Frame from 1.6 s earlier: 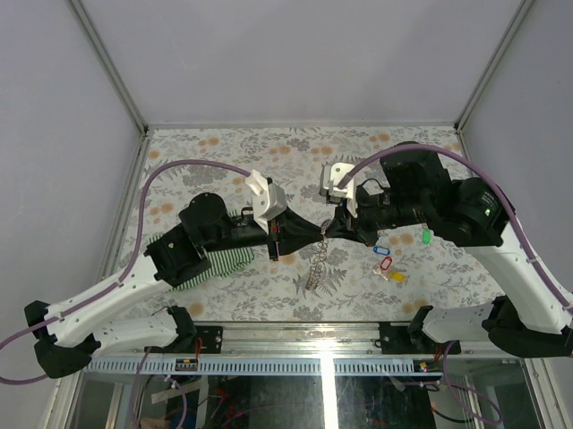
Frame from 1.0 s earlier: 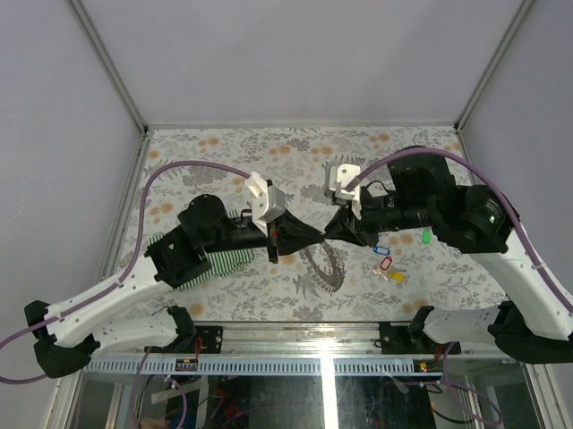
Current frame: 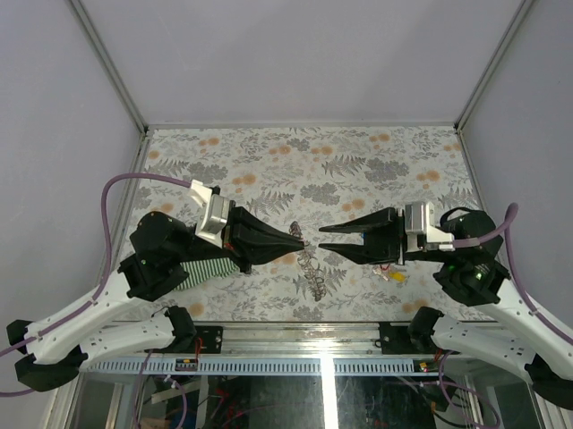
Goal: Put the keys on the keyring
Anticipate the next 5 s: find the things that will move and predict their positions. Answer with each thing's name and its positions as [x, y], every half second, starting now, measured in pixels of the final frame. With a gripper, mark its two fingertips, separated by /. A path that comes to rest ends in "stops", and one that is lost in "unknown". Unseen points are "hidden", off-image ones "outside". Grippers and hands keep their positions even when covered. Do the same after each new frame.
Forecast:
large metal keyring with clips: [307, 261] [306, 263] [305, 265] [316, 257] [329, 250] [328, 247] [327, 242] [325, 248] [327, 250] [327, 246] [320, 249]
robot's left gripper: [306, 244]/[306, 244] [308, 241]/[308, 241] [310, 242]/[310, 242] [310, 236]/[310, 250] [308, 224]/[310, 240] [311, 220]/[314, 234] [315, 217]/[318, 230] [320, 220]/[323, 233] [327, 228]/[328, 234] [330, 234]/[330, 234] [318, 233]/[318, 233]
robot's right gripper: [317, 242]/[318, 228] [308, 245]/[308, 233] [308, 242]/[308, 242] [317, 237]/[317, 237] [332, 232]/[332, 232] [335, 229]/[335, 229] [333, 228]/[333, 228] [331, 228]/[331, 228] [330, 230]/[330, 230] [329, 231]/[329, 231] [340, 236]/[342, 225]

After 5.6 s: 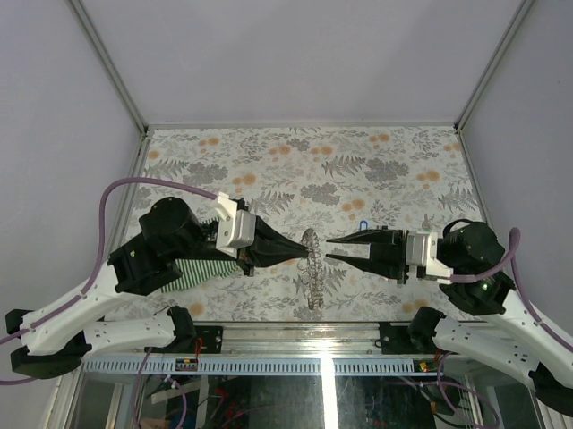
large metal keyring with clips: [312, 269] [306, 257] [303, 256] [299, 259] [300, 259] [302, 262] [298, 251] [298, 247] [308, 263] [311, 266] [314, 256]
robot's left gripper: [310, 252]/[310, 252] [319, 237]/[319, 237] [308, 243]/[308, 243] [299, 255]/[299, 256] [298, 257]/[298, 257] [302, 260]/[302, 260] [307, 254]/[307, 254] [307, 236]/[307, 236] [312, 242]/[312, 242] [314, 244]/[314, 245] [315, 245]/[315, 246]
robot's right gripper: [324, 252]/[325, 240] [335, 246]/[337, 235] [334, 246]/[336, 236] [336, 250]/[338, 240] [336, 249]/[338, 240] [336, 249]/[338, 240] [329, 244]/[332, 233] [343, 228]/[352, 224] [376, 241]/[387, 243] [387, 243]/[397, 245] [389, 247]/[392, 248]

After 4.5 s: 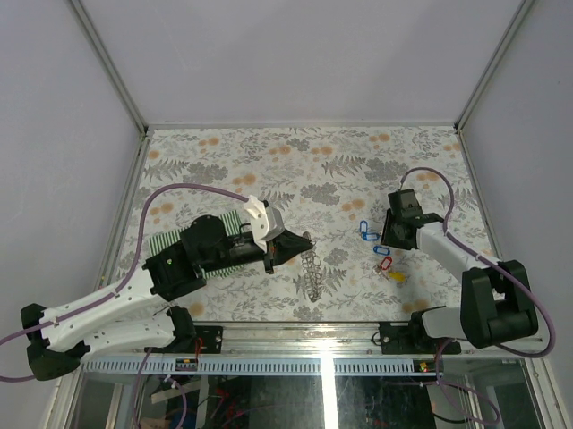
large metal keyring with clips: [311, 266] [314, 256] [311, 261] [304, 262] [295, 251] [288, 243] [289, 251] [292, 256] [294, 270] [285, 249] [283, 240]
key with blue tag: [382, 249] [382, 249] [379, 247] [351, 242] [308, 260] [284, 273] [293, 272] stops
robot's left gripper: [314, 245]/[314, 245] [315, 245]/[315, 246] [315, 245]/[315, 246] [308, 238]/[308, 238] [285, 227]/[285, 227] [287, 226]/[288, 226] [287, 227]/[287, 227] [292, 239]/[292, 239] [301, 260]/[301, 260] [286, 230]/[286, 230] [285, 234]/[285, 234]
robot's right gripper: [387, 244]/[397, 245] [389, 247]/[392, 248] [390, 248]/[390, 248] [352, 234]/[352, 234] [289, 260]/[289, 260] [288, 263]/[288, 263] [297, 260]/[305, 257] [319, 232]/[326, 226] [323, 247]/[327, 233] [305, 247]/[306, 232] [307, 240]/[306, 225]

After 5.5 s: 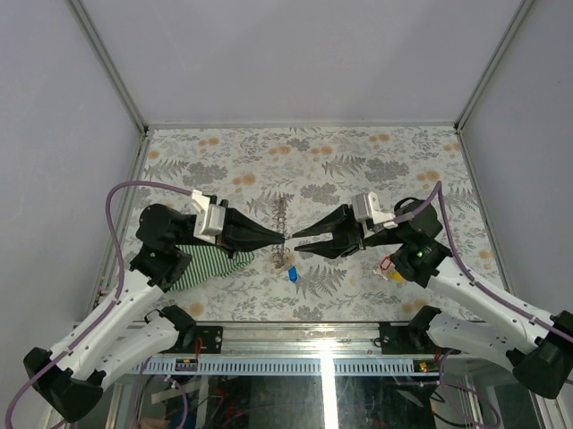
large metal keyring with clips: [280, 233] [279, 265] [283, 269] [292, 251] [286, 252] [283, 260] [301, 259] [316, 263] [333, 273] [330, 276] [329, 277]
robot's left gripper: [286, 238]/[286, 238] [288, 243]/[288, 243] [288, 243]/[288, 243] [288, 239]/[288, 239] [288, 238]/[288, 238] [286, 227]/[286, 239] [265, 200]/[273, 215] [266, 207]/[289, 216] [277, 237]/[298, 242] [285, 256]/[294, 261] [288, 259]/[294, 263]
robot's right gripper: [295, 247]/[293, 236] [288, 245]/[288, 239] [287, 245]/[286, 241] [288, 240]/[287, 232] [287, 236]/[287, 236] [288, 238]/[288, 238] [306, 244]/[306, 244] [320, 253]/[320, 253] [334, 259]/[334, 259] [334, 264]/[334, 264] [333, 265]/[333, 265]

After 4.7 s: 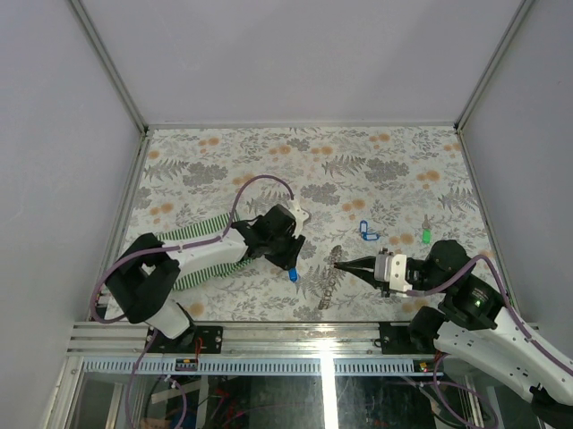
large metal keyring with clips: [330, 277] [327, 277] [325, 279] [327, 280] [326, 279] [319, 279] [314, 281] [307, 281] [301, 279] [300, 276] [300, 265]
key with blue tag: [292, 272] [292, 272] [292, 272] [293, 272] [296, 262] [302, 241] [299, 236] [296, 232] [289, 244] stops
robot's left gripper: [286, 259]/[294, 264] [288, 258]/[295, 263] [289, 262]/[294, 265] [293, 264]/[293, 264] [295, 258]/[295, 258] [299, 240]/[299, 240] [300, 225]/[300, 225] [298, 226]/[298, 226] [290, 241]/[290, 241] [289, 243]/[289, 243] [287, 235]/[287, 235]
robot's right gripper: [333, 264]/[333, 264] [331, 266]/[331, 266] [331, 267]/[331, 267] [331, 267]/[331, 267] [331, 267]/[331, 267] [325, 266]/[325, 266] [320, 265]/[320, 265] [313, 266]/[313, 266] [301, 262]/[301, 262] [299, 258]/[299, 258] [299, 253]/[299, 253]

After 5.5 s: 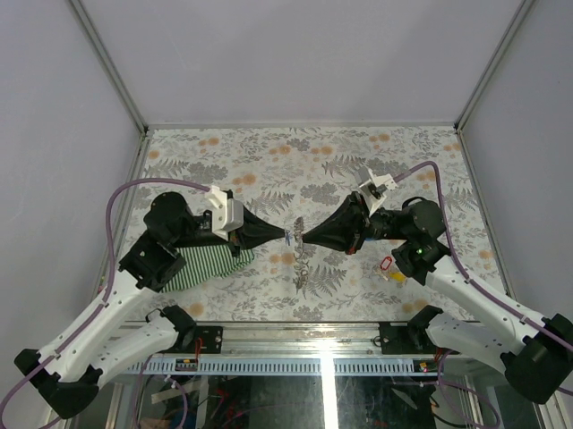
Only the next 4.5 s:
robot's left gripper: [286, 233]/[286, 233] [288, 233]/[288, 233] [289, 234]/[289, 234] [290, 235]/[290, 235] [290, 234]/[290, 234] [291, 233]/[291, 233] [292, 234]/[292, 234] [292, 232]/[292, 233] [291, 225]/[291, 233] [287, 214]/[288, 229]
robot's right gripper: [303, 237]/[303, 237] [300, 236]/[300, 236] [299, 235]/[299, 235] [298, 234]/[298, 234] [298, 230]/[298, 230] [299, 228]/[299, 228] [299, 226]/[299, 226] [301, 222]/[301, 222] [304, 216]/[304, 216] [305, 223]/[305, 223]

